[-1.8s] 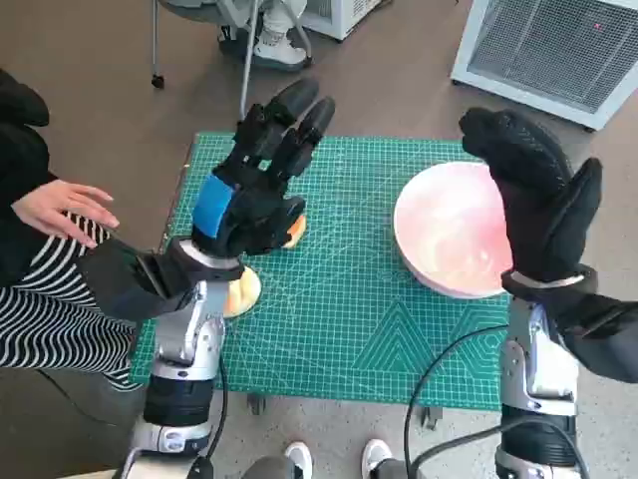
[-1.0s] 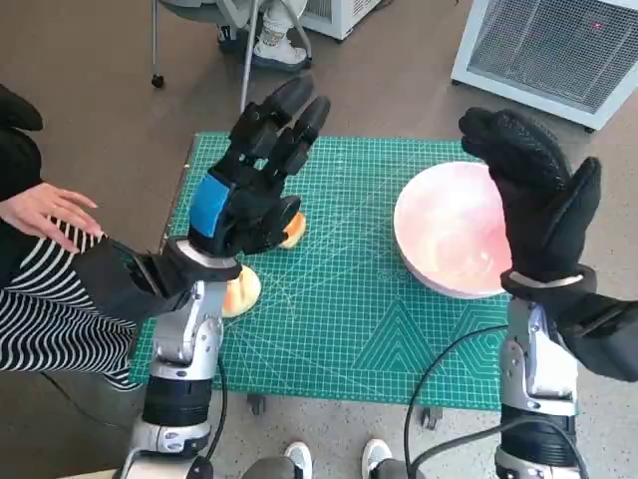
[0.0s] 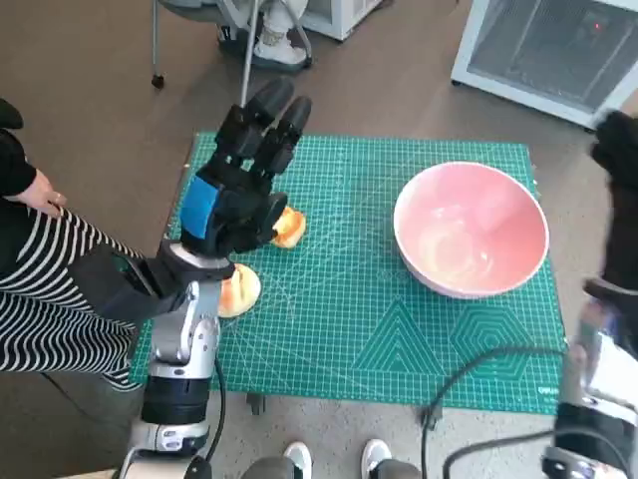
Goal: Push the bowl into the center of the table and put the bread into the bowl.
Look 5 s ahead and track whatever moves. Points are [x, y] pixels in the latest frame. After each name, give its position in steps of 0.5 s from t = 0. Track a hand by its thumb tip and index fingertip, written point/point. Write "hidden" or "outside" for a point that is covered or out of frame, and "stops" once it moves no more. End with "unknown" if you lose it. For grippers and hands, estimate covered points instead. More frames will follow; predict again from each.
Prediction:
pink bowl: [470, 230] [470, 230] [470, 230] [465, 230] [436, 231] [400, 232] [386, 233] stops
left robot hand: [283, 198]/[287, 84] [276, 199]/[279, 88] [273, 198]/[274, 87] [265, 199]/[267, 87] [258, 203]/[258, 93] [250, 207]/[247, 100] [247, 209]/[243, 103] [249, 209]/[243, 104] [261, 203]/[260, 94] [276, 198]/[278, 85] [259, 200]/[275, 89]
right robot hand: [636, 175]/[604, 122] [636, 205]/[636, 163] [636, 196]/[629, 170] [619, 194]/[584, 177] [576, 183]/[530, 171] [537, 168]/[490, 159] [537, 147]/[486, 136] [556, 120]/[499, 103] [563, 125]/[483, 95] [561, 140]/[460, 101] [559, 146]/[453, 105]
human hand: [57, 214]/[64, 203] [49, 231]/[44, 217] [48, 222]/[46, 210] [49, 218]/[47, 206] [53, 211]/[66, 201] [51, 207]/[68, 197] [47, 210]/[60, 199] [43, 213]/[60, 204] [40, 215]/[57, 206] stops

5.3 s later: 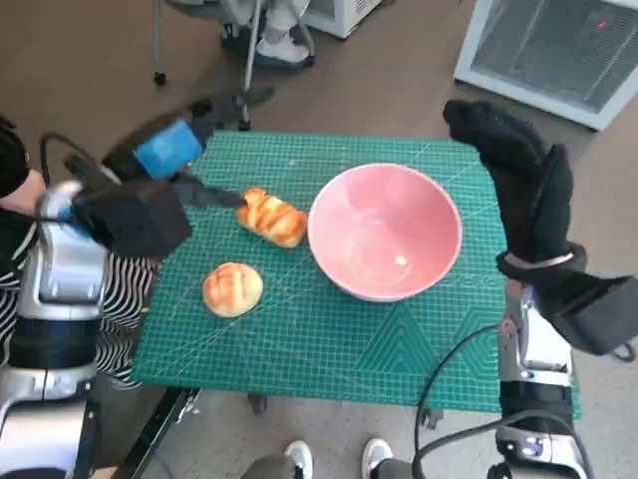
left robot hand: [243, 202]/[271, 93] [233, 202]/[276, 119] [236, 212]/[282, 143] [239, 225]/[282, 163] [237, 238]/[273, 178] [237, 235]/[276, 178] [237, 237]/[282, 190] [240, 238]/[281, 195] [241, 238]/[282, 198] stops
right robot hand: [558, 148]/[451, 107] [557, 150]/[450, 108] [558, 152]/[450, 109] [562, 154]/[452, 111] [567, 159]/[458, 116] [580, 162]/[471, 115] [586, 164]/[476, 114] [589, 167]/[479, 115] [589, 171]/[479, 119] stops
human hand: [40, 214]/[55, 207] [46, 221]/[57, 211] [45, 224]/[54, 213] stops

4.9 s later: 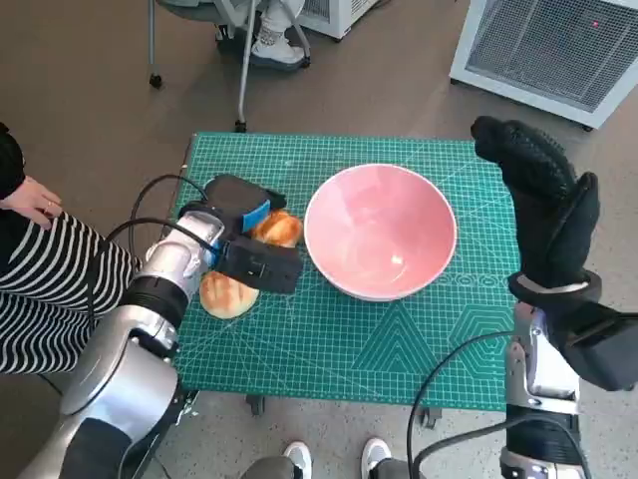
oblong bread loaf: [269, 222] [266, 225] [264, 225] [262, 215] [271, 166] [310, 119] [351, 146] [380, 199] [394, 239] [389, 254] [385, 254]
left robot hand: [243, 241]/[283, 202] [244, 239]/[282, 207] [243, 238]/[280, 209] [239, 227]/[274, 197] [245, 177]/[280, 135] [280, 130]/[318, 81] [322, 154]/[367, 111] [352, 199]/[398, 166] [370, 235]/[415, 209] [365, 249]/[419, 221] [353, 251]/[415, 187]
right robot hand: [589, 176]/[480, 124] [589, 176]/[480, 124] [586, 176]/[477, 125] [584, 176]/[475, 126] [583, 175]/[474, 127] [583, 176]/[474, 127] [586, 178]/[478, 129] [593, 186]/[483, 135] [599, 193]/[489, 138] [606, 200]/[494, 142] [603, 199]/[492, 141]

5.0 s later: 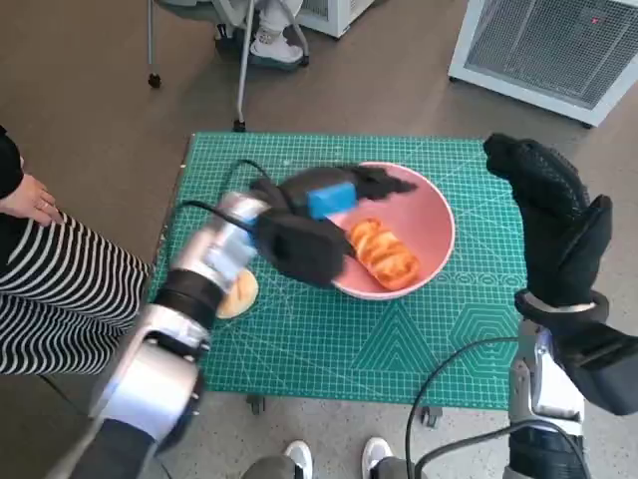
round bread bun: [230, 290] [230, 290] [230, 290] [230, 290] [230, 290] [236, 284] [241, 277] [240, 263] [244, 220] [306, 207] [363, 226]
left robot hand: [353, 251]/[415, 187] [284, 222]/[338, 132] [213, 242]/[261, 147] [203, 288]/[252, 203] [208, 308]/[261, 232] [216, 305]/[268, 243] [222, 300]/[272, 251] [225, 286]/[268, 246] [228, 246]/[275, 200] [289, 234]/[342, 186] [346, 250]/[399, 209]
right robot hand: [603, 199]/[492, 141] [602, 199]/[490, 141] [595, 198]/[484, 143] [592, 198]/[482, 144] [590, 198]/[480, 146] [595, 199]/[483, 146] [599, 200]/[486, 147] [600, 200]/[486, 147] [596, 208]/[486, 155] [582, 221]/[479, 169] [578, 230]/[478, 180]
human hand: [47, 224]/[60, 221] [49, 219]/[59, 215] [42, 211]/[54, 203] [51, 216]/[66, 215] [53, 223]/[67, 218] [54, 223]/[65, 215] [54, 222]/[62, 213] [50, 222]/[57, 213] stops

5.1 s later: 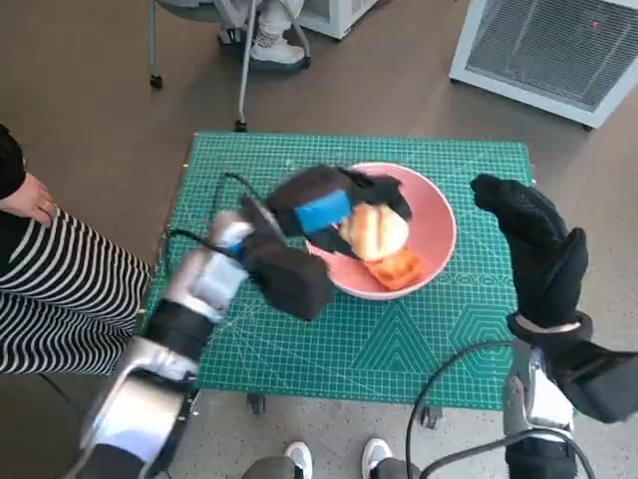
round bread bun: [374, 231] [367, 239] [363, 244] [361, 245] [356, 249] [353, 253] stops
left robot hand: [357, 254]/[409, 215] [353, 261]/[405, 219] [350, 265]/[402, 217] [353, 255]/[396, 185] [344, 224]/[361, 133] [313, 200]/[320, 105] [299, 206]/[313, 109] [288, 209]/[302, 112] [279, 211]/[292, 114] [274, 211]/[281, 116] [270, 212]/[273, 118]
right robot hand: [578, 232]/[478, 182] [578, 234]/[483, 185] [577, 234]/[485, 187] [577, 230]/[485, 183] [583, 225]/[488, 175] [592, 215]/[493, 160] [593, 203]/[493, 146] [588, 196]/[490, 139] [581, 190]/[485, 134] [571, 185]/[475, 133] [561, 182]/[467, 133]

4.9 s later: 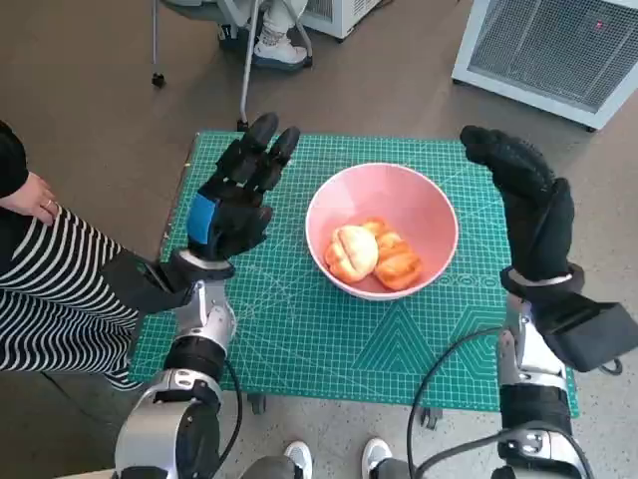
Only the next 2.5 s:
left robot hand: [269, 211]/[273, 118] [274, 216]/[273, 118] [277, 221]/[271, 118] [284, 218]/[269, 115] [304, 217]/[277, 110] [313, 217]/[278, 108]
human hand: [50, 223]/[57, 213] [50, 223]/[57, 214] [50, 225]/[57, 216] [50, 230]/[58, 221] [52, 237]/[60, 227] [56, 237]/[63, 227]

